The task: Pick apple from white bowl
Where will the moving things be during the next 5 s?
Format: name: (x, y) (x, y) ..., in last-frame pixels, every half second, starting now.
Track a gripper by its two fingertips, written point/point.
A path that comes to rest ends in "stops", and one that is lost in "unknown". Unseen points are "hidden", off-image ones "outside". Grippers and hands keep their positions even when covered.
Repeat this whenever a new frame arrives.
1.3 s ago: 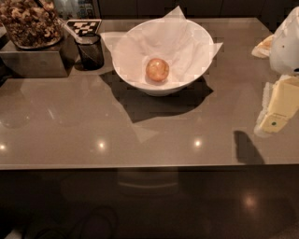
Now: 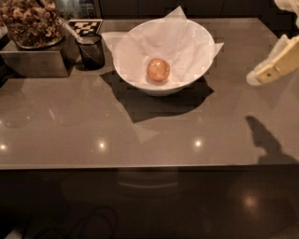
robot gripper: (250, 80)/(278, 3) (242, 62)/(262, 6) (233, 44)/(247, 8) (217, 37)/(227, 11) (196, 48)/(205, 19) (182, 55)/(188, 27) (173, 58)/(178, 31) (164, 62)/(167, 35) (160, 66)/(162, 40) (158, 71)/(159, 45) (156, 76)/(157, 50)

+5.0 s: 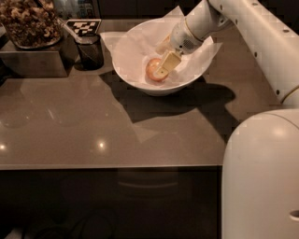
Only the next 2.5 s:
red-yellow apple: (157, 70) (157, 70) (157, 70) (161, 68) (165, 66) (168, 64)
robot gripper: (156, 76)/(157, 50) (153, 80)/(154, 55) (152, 83)/(152, 59) (157, 80)/(158, 58) (161, 78)/(163, 57) (164, 77)/(166, 56)

